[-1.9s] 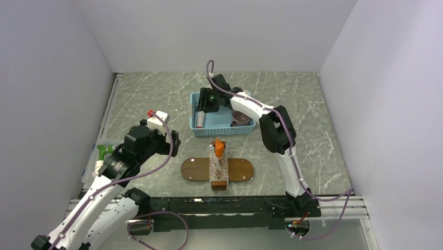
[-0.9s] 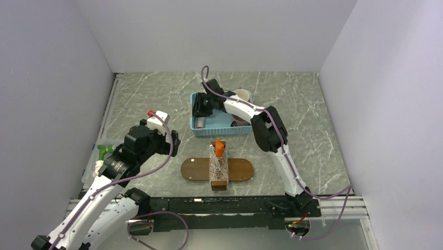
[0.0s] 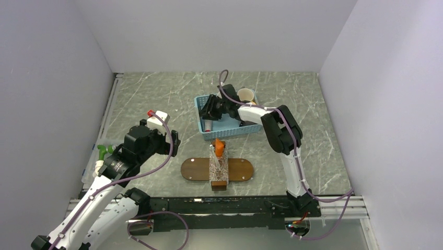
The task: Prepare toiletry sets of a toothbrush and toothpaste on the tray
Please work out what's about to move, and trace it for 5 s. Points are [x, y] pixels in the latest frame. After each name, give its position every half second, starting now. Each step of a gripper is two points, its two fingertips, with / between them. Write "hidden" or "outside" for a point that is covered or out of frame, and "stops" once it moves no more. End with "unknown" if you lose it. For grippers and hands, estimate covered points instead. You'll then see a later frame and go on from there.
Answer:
robot's right gripper: [198, 115]/[202, 118] [201, 114]/[204, 115] [201, 116]/[203, 117] [203, 118]/[206, 119] [203, 120]/[208, 120] [201, 118]/[206, 118] [201, 120]/[206, 120] [210, 110]/[219, 110] [219, 107]/[230, 109] [222, 108]/[232, 110] [226, 107]/[233, 110]

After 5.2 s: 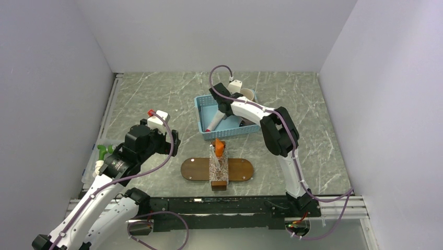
gray toothbrush: hidden hidden hidden hidden hidden [214, 117] [201, 116] [195, 115] [194, 118] [195, 127] [195, 146]
robot's left gripper: [160, 133]/[180, 141] [160, 133]/[180, 141] [160, 133]/[179, 140] [158, 131]/[178, 139] [166, 123]/[184, 133] [185, 129]/[192, 141] [195, 132]/[197, 145] [198, 139]/[196, 148] [197, 143]/[197, 144] [195, 151]/[195, 152] [190, 172]/[190, 173]
robot's right gripper: [227, 108]/[233, 109] [230, 107]/[232, 107] [230, 104]/[231, 105] [235, 88]/[237, 89] [235, 93]/[237, 92] [213, 125]/[213, 124] [197, 127]/[197, 126] [191, 125]/[191, 124] [191, 127]/[192, 126] [201, 125]/[208, 114] [207, 139]/[210, 123]

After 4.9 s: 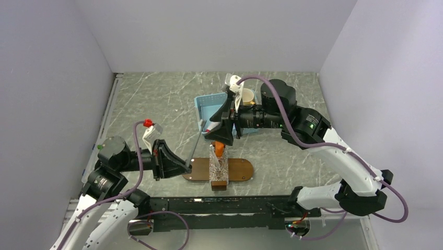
gray toothbrush: [195, 144] [196, 155] [196, 166] [195, 166] [194, 165] [209, 159] [221, 159] [224, 161] [223, 164] stops
robot's left gripper: [191, 168]/[191, 169] [187, 184]/[187, 184] [186, 188]/[185, 189] [185, 189]/[185, 190] [187, 179]/[185, 192] [178, 157]/[186, 174] [172, 155]/[185, 168] [165, 152]/[181, 162] stops
robot's right gripper: [205, 135]/[210, 120] [212, 154]/[211, 138] [208, 157]/[206, 148] [205, 155]/[203, 150] [203, 153]/[203, 152] [216, 145]/[216, 145] [226, 146]/[227, 145] [227, 150]/[227, 150] [225, 156]/[225, 156] [224, 159]/[224, 159] [222, 160]/[223, 159]

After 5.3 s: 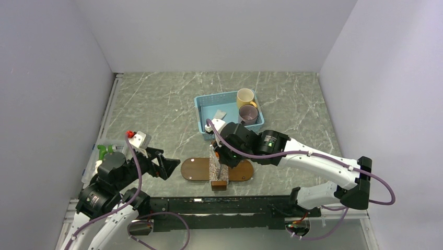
robot's right gripper: [222, 160]/[222, 160] [220, 158]/[221, 158] [221, 158]/[221, 158] [223, 159]/[223, 159] [224, 160]/[224, 159] [222, 159]/[222, 159] [221, 159]/[225, 155] [220, 155]/[227, 149] [221, 137]/[230, 131] [232, 115]/[241, 112] [233, 114]/[242, 111]

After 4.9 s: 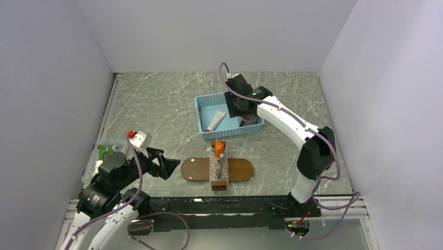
yellow mug: hidden hidden hidden hidden [246, 98] [246, 97] [251, 90] [256, 97] [259, 122] [256, 147] [251, 160]
robot's right gripper: [233, 114]/[242, 112] [239, 108]/[247, 106] [235, 102]/[243, 100] [235, 100]/[242, 98] [237, 98]/[239, 98] [237, 98]/[238, 98] [243, 82]/[243, 82] [249, 86]/[249, 86] [250, 117]/[251, 117] [248, 145]/[249, 145] [243, 157]/[243, 157]

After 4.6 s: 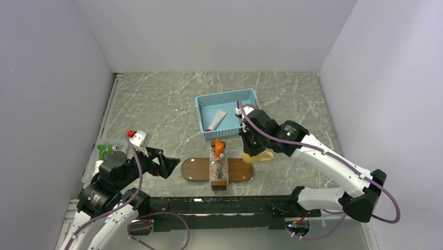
yellow mug: [255, 154] [250, 162] [248, 166] [247, 166] [246, 166] stops
robot's right gripper: [246, 150]/[246, 150] [242, 158]/[242, 158] [240, 162]/[240, 162] [238, 163]/[239, 163] [237, 164]/[238, 164] [235, 164]/[239, 162] [234, 157]/[239, 154] [239, 137]/[246, 135] [251, 117]/[259, 116] [253, 113]/[259, 113] [253, 111]/[259, 112]

